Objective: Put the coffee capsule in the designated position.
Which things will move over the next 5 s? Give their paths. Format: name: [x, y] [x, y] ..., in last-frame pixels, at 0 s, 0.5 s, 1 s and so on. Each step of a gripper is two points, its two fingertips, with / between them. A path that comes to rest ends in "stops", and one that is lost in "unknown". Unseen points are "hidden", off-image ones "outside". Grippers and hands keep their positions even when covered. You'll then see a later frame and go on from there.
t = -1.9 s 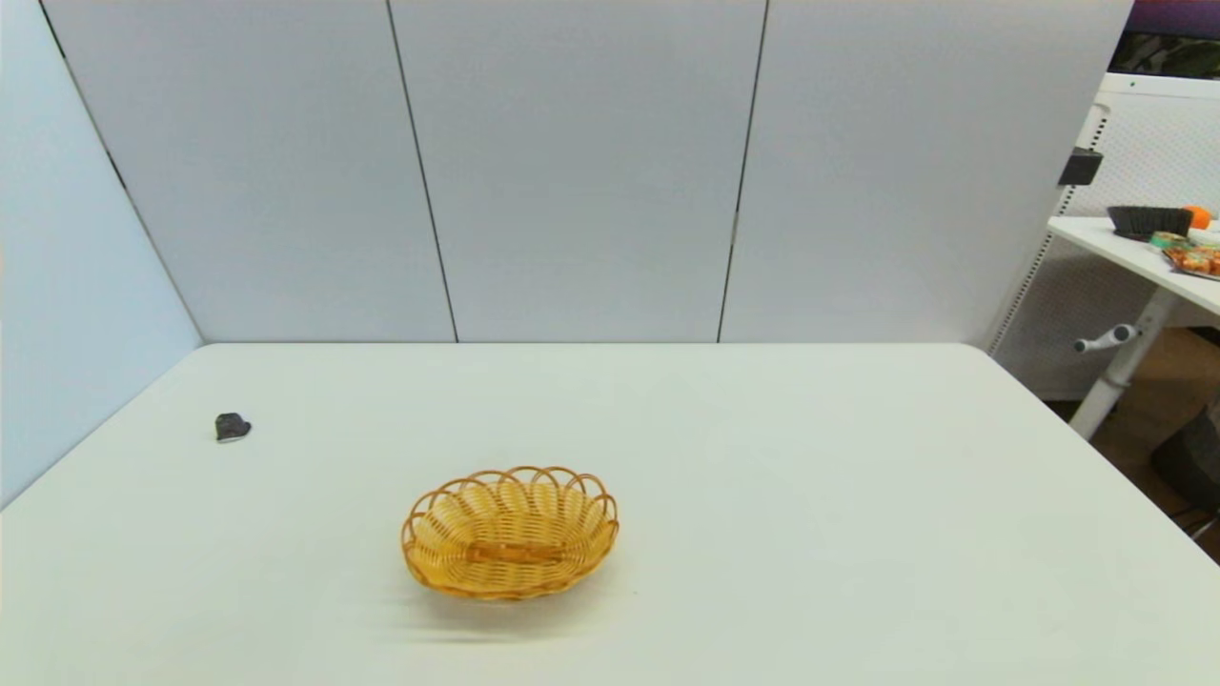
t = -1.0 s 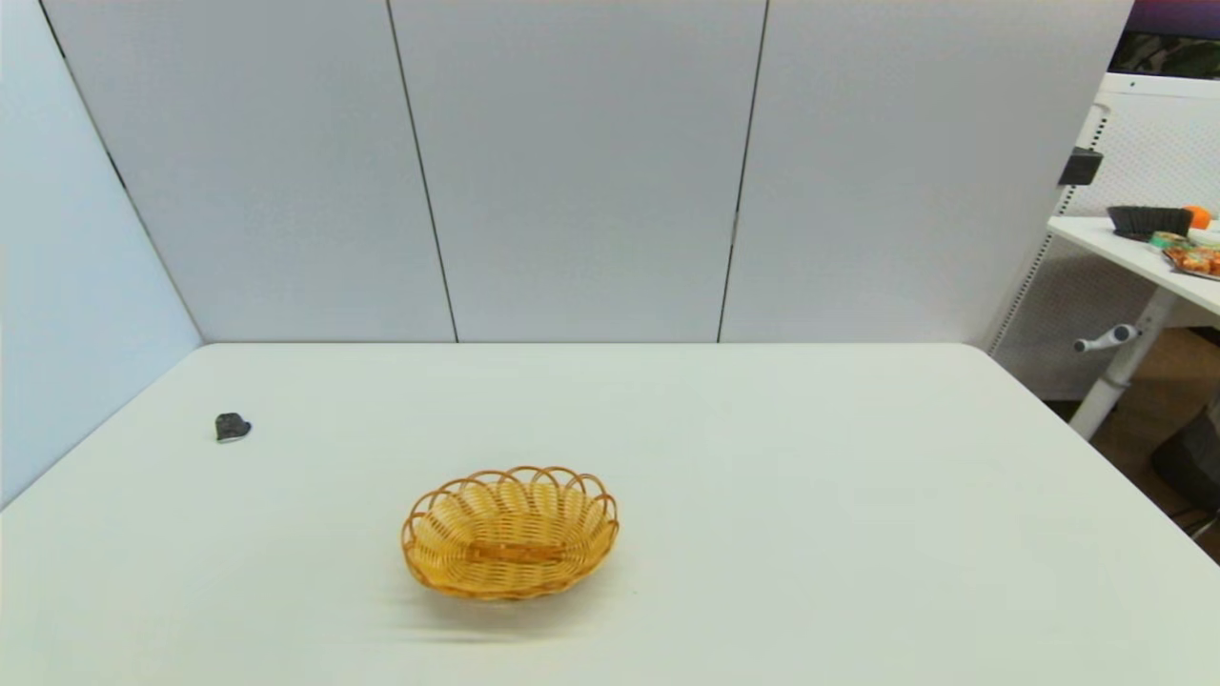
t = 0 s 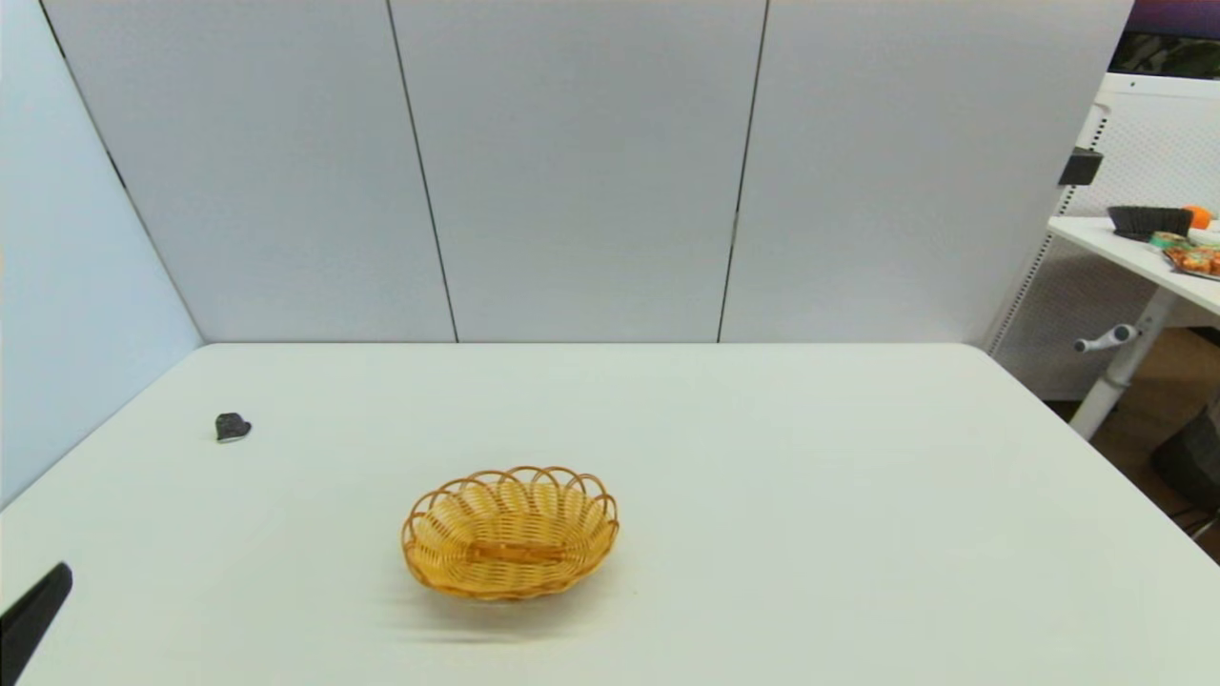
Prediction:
dark coffee capsule: [231, 427] [231, 427] [231, 427] [231, 427] [231, 427] [231, 427] [231, 427] [231, 427] [220, 428] [206, 430] [210, 418]
robot's left gripper: outside/[59, 541] outside/[122, 178] [91, 155]/[211, 157] [129, 274]/[231, 269] [166, 337]/[257, 330] [168, 372]/[259, 365] [165, 407]/[256, 397] [176, 422]/[264, 412] [176, 423]/[263, 414] [207, 415]/[229, 413] [221, 414]/[233, 413]

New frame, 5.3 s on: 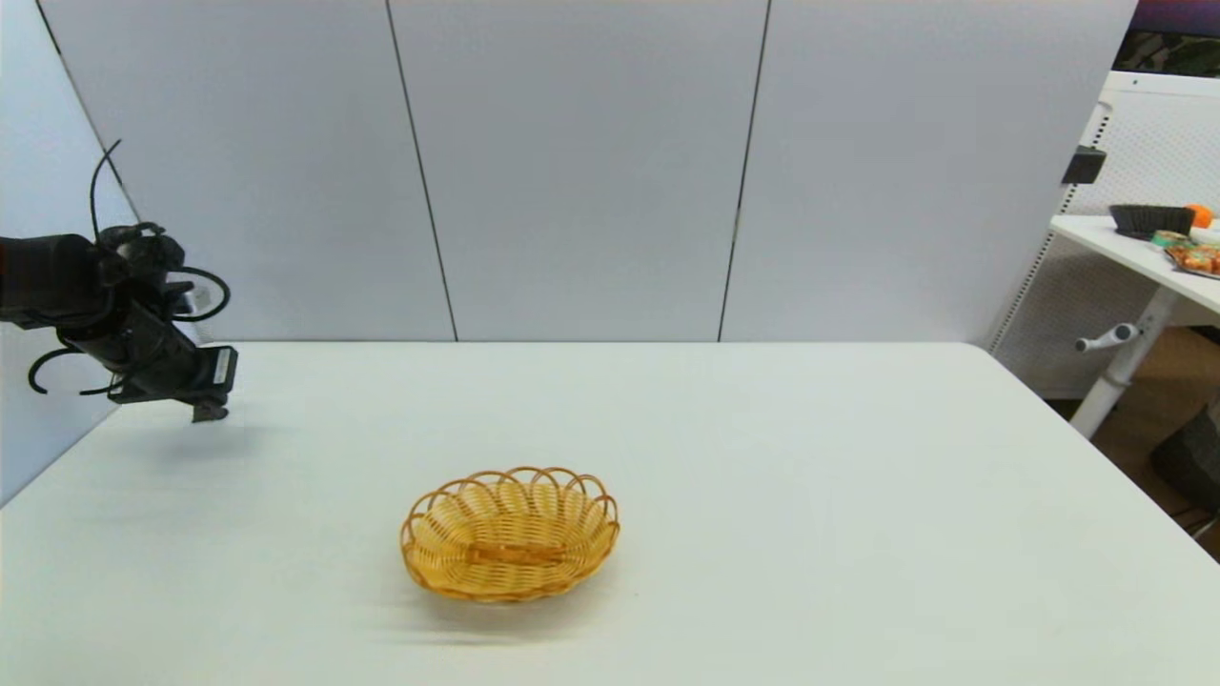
dark coffee capsule: [208, 408] [331, 363] [454, 319] [536, 290] hidden hidden hidden hidden hidden [719, 615] [719, 615]
robot's left gripper: [220, 389]/[232, 388] [266, 297]/[277, 299] [430, 235]/[441, 239] [601, 297]/[613, 304] [673, 409]/[685, 419] [708, 489]/[720, 501] [709, 515]/[720, 526] [693, 501]/[737, 548] [672, 402]/[747, 467] [541, 155]/[641, 205] [217, 29]/[347, 80]

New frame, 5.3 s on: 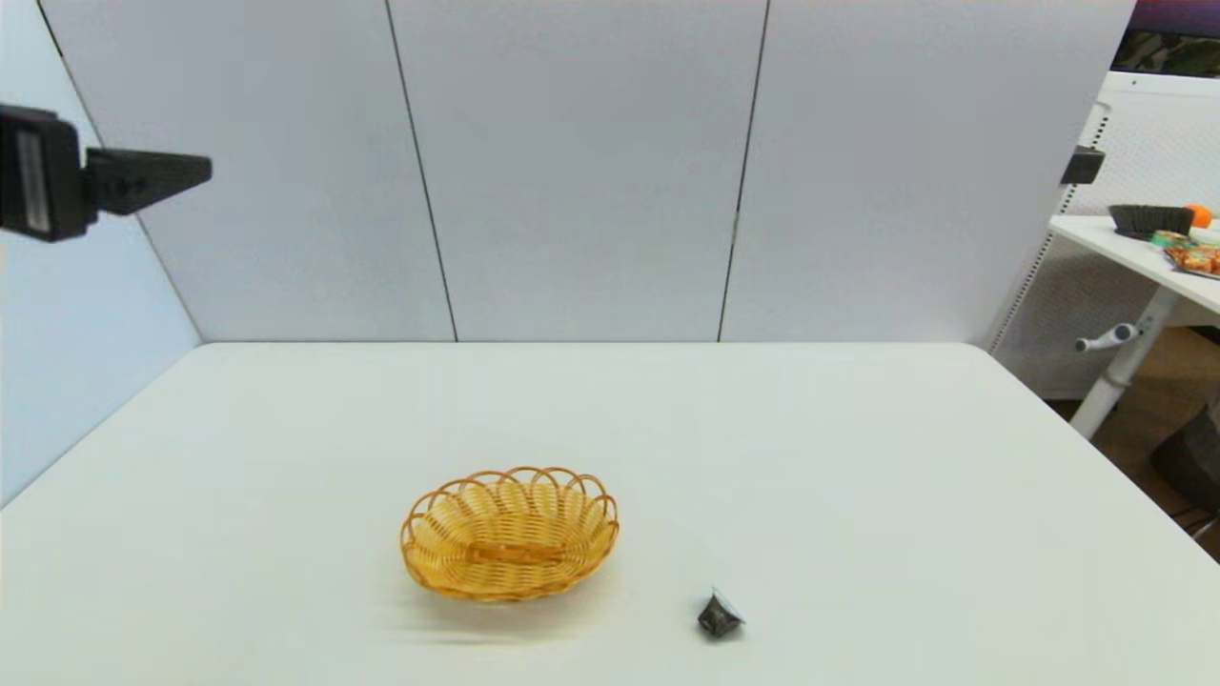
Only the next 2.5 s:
robot's left gripper: [57, 97]/[210, 148] outside/[82, 430] outside outside outside outside

